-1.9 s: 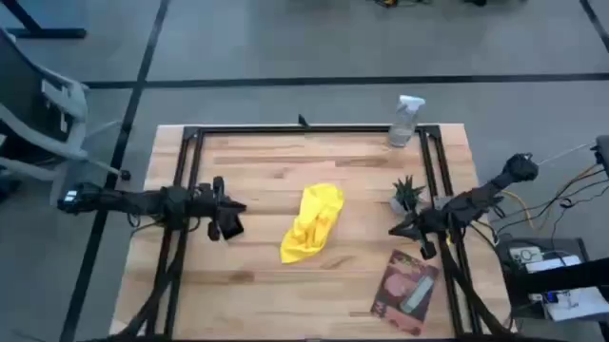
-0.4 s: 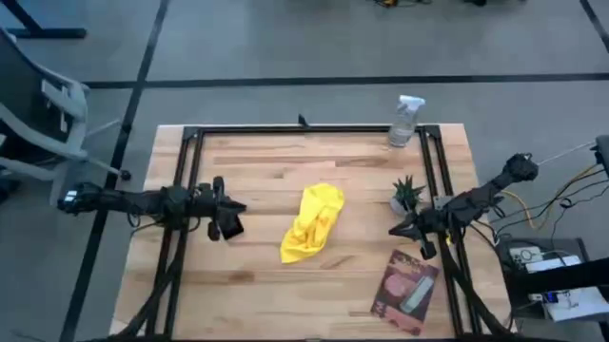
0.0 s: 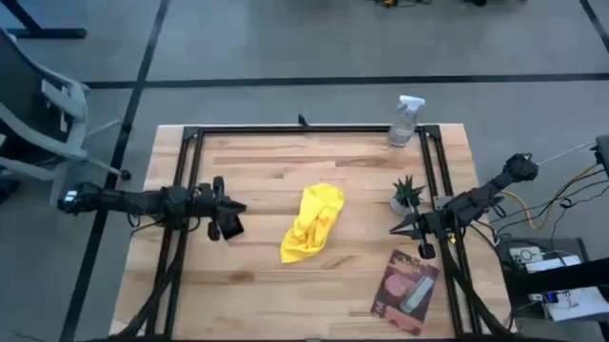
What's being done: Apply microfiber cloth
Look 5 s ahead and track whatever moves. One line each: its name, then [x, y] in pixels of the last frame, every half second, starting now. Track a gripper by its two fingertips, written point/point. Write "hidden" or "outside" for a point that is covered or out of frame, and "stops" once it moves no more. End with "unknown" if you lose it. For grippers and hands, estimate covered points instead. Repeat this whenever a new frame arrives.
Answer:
yellow microfiber cloth: [312, 222] [312, 222] [312, 222] [312, 222] [312, 222] [313, 218] [315, 206] [317, 195] [320, 181] [324, 167] [324, 167]
right gripper: [389, 230]/[390, 233] [391, 214]/[392, 217] [385, 199]/[385, 202] [377, 210]/[377, 213] [355, 227]/[355, 230] [335, 232]/[335, 235] [327, 214]/[327, 217] [319, 196]/[318, 199] [322, 178]/[321, 181] [327, 160]/[326, 163] [313, 187]/[313, 190]

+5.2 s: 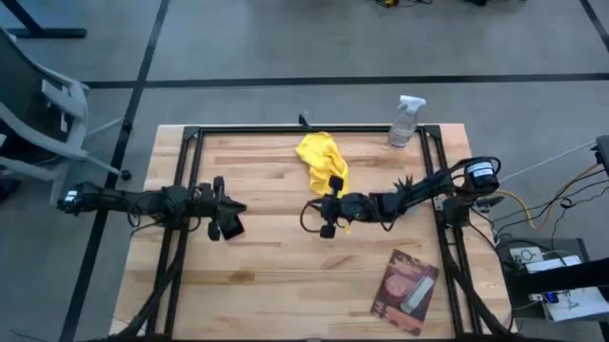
black smartphone: [226, 220] [226, 220] [226, 220] [226, 220] [226, 220] [241, 219] [252, 218] [254, 219] [256, 219] [263, 222] [266, 223]
left gripper: [246, 206]/[246, 209] [246, 206]/[246, 209] [246, 202]/[246, 204] [242, 202]/[242, 206] [232, 212]/[229, 219] [241, 218]/[238, 224] [249, 218]/[247, 223] [247, 218]/[245, 221] [252, 219]/[250, 223] [260, 220]/[257, 225] [262, 220]/[259, 227]
right gripper: [307, 201]/[307, 205] [304, 217]/[304, 220] [304, 214]/[304, 223] [304, 207]/[304, 220] [304, 201]/[304, 215] [302, 199]/[303, 213] [292, 204]/[294, 218] [276, 213]/[280, 227] [261, 217]/[267, 230] [261, 219]/[265, 229] [264, 221]/[266, 228]

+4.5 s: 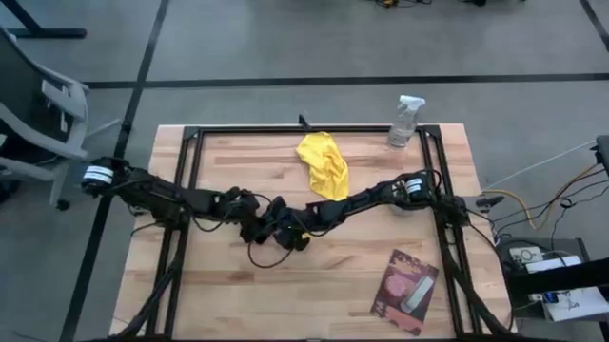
black smartphone: [263, 222] [266, 223] [271, 223] [276, 223] [274, 225] [272, 224] [270, 222] [276, 213] [286, 199] [286, 195] [286, 194]
left gripper: [260, 220]/[257, 225] [262, 220]/[259, 227] [261, 222]/[260, 230] [261, 224]/[259, 232] [265, 223]/[260, 230] [266, 223]/[262, 229] [267, 223]/[264, 228] [273, 218]/[270, 222] [282, 208]/[280, 212] [285, 205]/[284, 209] [286, 204]/[286, 208]
right gripper: [261, 219]/[265, 229] [264, 221]/[266, 228] [269, 222]/[269, 227] [275, 224]/[274, 229] [276, 228]/[273, 232] [276, 226]/[273, 230] [277, 223]/[272, 228] [298, 219]/[291, 226] [333, 213]/[323, 223] [310, 222]/[311, 232] [299, 199]/[298, 210]

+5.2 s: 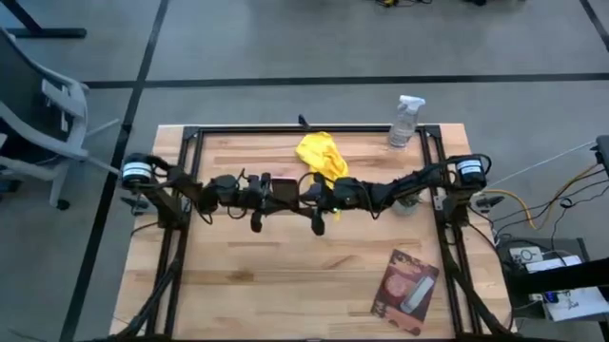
black smartphone: [284, 194] [279, 195] [288, 200] [290, 202] [290, 202] [290, 200] [291, 195] [287, 184] [286, 175] stops
left gripper: [285, 203]/[285, 207] [280, 200]/[280, 206] [276, 201]/[276, 210] [279, 194]/[279, 207] [281, 192]/[281, 205] [284, 195]/[284, 201] [287, 194]/[287, 197] [283, 183]/[283, 186] [283, 175]/[283, 178] stops
right gripper: [294, 197]/[293, 209] [285, 199]/[285, 203] [291, 204]/[291, 208] [293, 204]/[293, 208] [294, 204]/[294, 208] [293, 202]/[293, 206] [292, 199]/[291, 206] [309, 181]/[306, 192] [357, 144]/[351, 155] [396, 111]/[382, 118] [415, 105]/[392, 99]

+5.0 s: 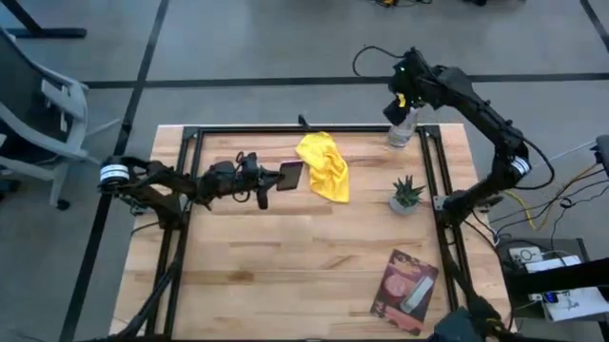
black smartphone: [289, 176] [291, 176] [292, 177] [292, 177] [291, 175] [283, 166] [278, 159] stops
clear spray bottle: [404, 123] [404, 123] [404, 123] [405, 123] [404, 123] [385, 144] [354, 183] [325, 213] stops
left gripper: [285, 175]/[285, 178] [288, 176]/[288, 178] [289, 176]/[289, 179] [289, 176]/[289, 179] [287, 174]/[287, 177] [279, 165]/[280, 168] [275, 159]/[276, 162] stops
right gripper: [416, 105]/[393, 99] [419, 105]/[397, 100] [417, 105]/[401, 101] [414, 105]/[403, 102] [415, 107]/[404, 103] [396, 128]/[386, 124] [363, 167]/[354, 163] [332, 197]/[322, 194] [328, 197]/[319, 195] [332, 193]/[317, 193] [339, 190]/[328, 200]

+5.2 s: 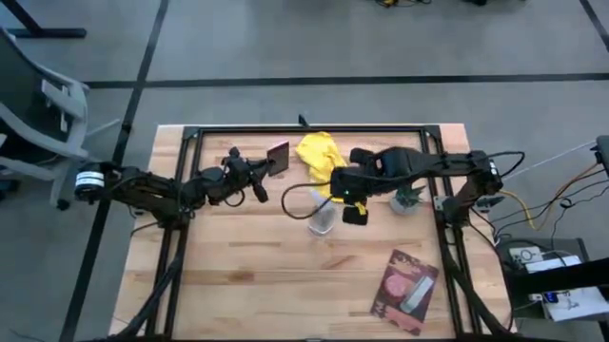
black smartphone: [278, 159] [274, 165] [274, 170] [277, 174] [280, 177] [282, 178] [284, 179] [284, 175] [284, 172] stops
clear spray bottle: [323, 212] [323, 212] [318, 213] [309, 214] [303, 216] stops
left gripper: [274, 161]/[275, 163] [269, 167]/[270, 170] [269, 172]/[270, 175] [272, 174]/[273, 177] [275, 177]/[276, 180] [277, 178]/[278, 181] [279, 179]/[280, 181] [279, 176]/[280, 179] stops
right gripper: [342, 190]/[334, 203] [337, 205]/[332, 220] [330, 215]/[327, 229] [321, 222]/[320, 232] [314, 224]/[316, 232] [315, 207]/[319, 220] [315, 189]/[322, 207] [304, 192]/[313, 213] [293, 195]/[304, 218] [287, 197]/[299, 222] [285, 199]/[296, 224]

